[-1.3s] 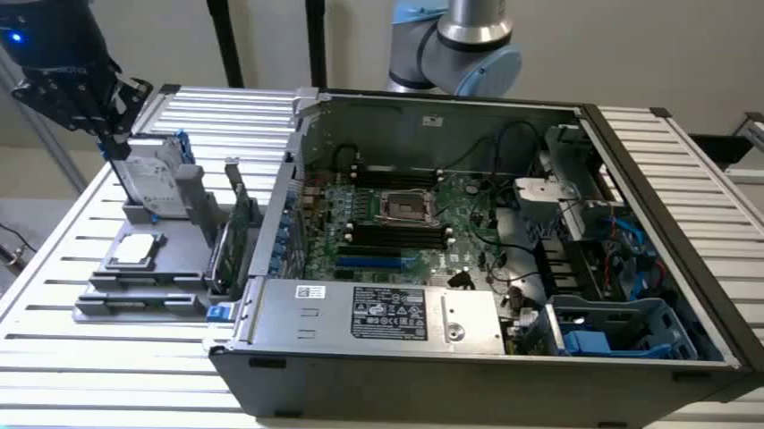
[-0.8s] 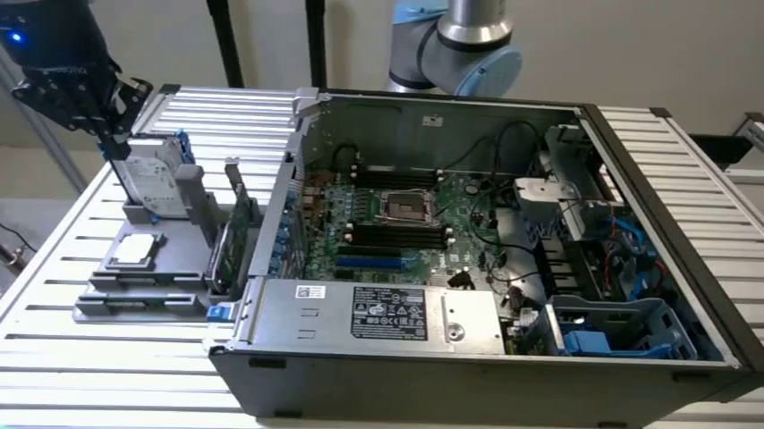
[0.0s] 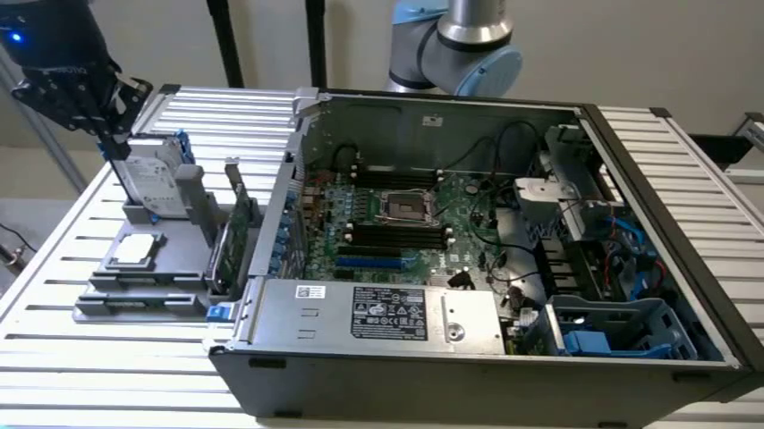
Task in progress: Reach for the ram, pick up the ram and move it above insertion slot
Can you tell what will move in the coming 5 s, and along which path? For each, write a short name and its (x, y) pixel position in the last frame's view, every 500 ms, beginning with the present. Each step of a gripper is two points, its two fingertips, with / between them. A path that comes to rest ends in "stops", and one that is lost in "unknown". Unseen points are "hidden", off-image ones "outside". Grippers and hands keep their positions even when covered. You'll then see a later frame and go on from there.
gripper: (102, 153)/(102, 153) (102, 155)/(101, 155) (98, 167)/(97, 167) (93, 183)/(93, 183) (92, 196)/(92, 196) (97, 204)/(96, 204) (99, 213)/(99, 213) (100, 215)/(99, 215) stops

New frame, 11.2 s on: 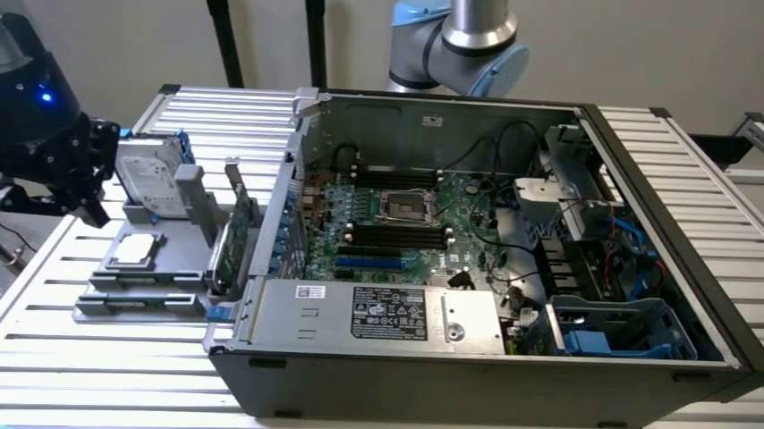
gripper: (95, 227)/(95, 227) (97, 228)/(97, 228) (99, 229)/(99, 229) (101, 230)/(100, 230) (101, 230)/(100, 230) (104, 224)/(99, 239) (107, 226)/(100, 246) (109, 233)/(102, 254) (112, 240)/(105, 261) (115, 246)/(108, 267) (118, 251)/(111, 272)

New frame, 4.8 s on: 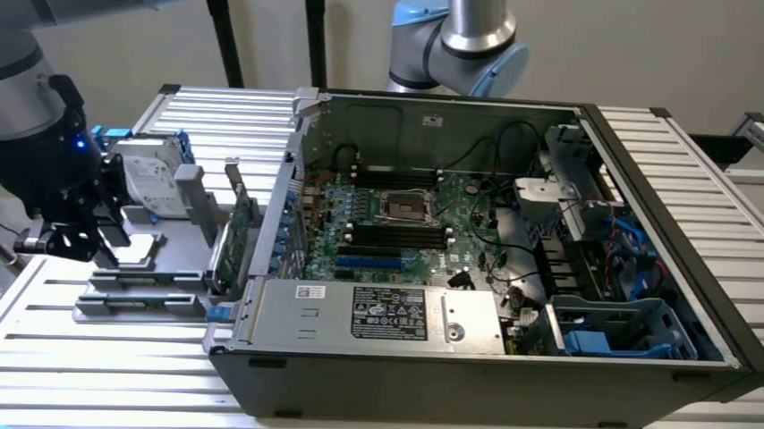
gripper: (116, 249)/(110, 270) (119, 254)/(113, 275) (122, 260)/(116, 280) (124, 265)/(119, 285) (127, 270)/(122, 290) (129, 275)/(124, 295) (132, 280)/(127, 301) (134, 285)/(129, 305) (136, 289)/(131, 310) stops

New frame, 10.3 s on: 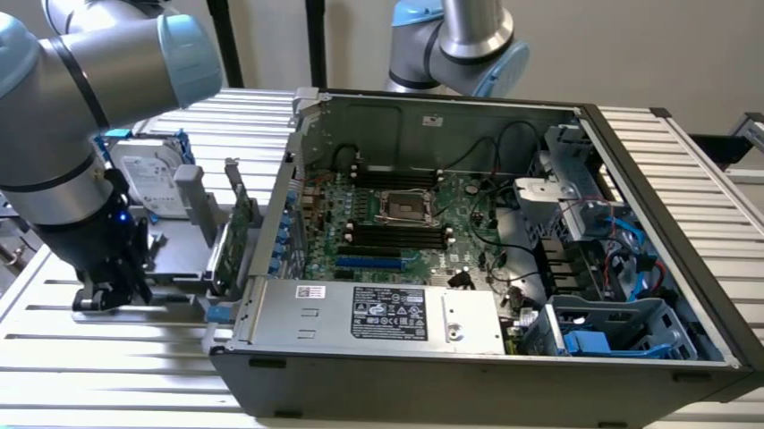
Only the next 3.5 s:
green RAM stick: (137, 299) (135, 294) (129, 287) (122, 277) (117, 266) (114, 253) (113, 241) (113, 229)
gripper: (137, 301)/(137, 304) (135, 298)/(134, 300) (129, 290)/(129, 292) (123, 280)/(122, 283) (121, 268)/(120, 271) (121, 255)/(121, 257) (122, 240)/(121, 243) (128, 228)/(127, 231)

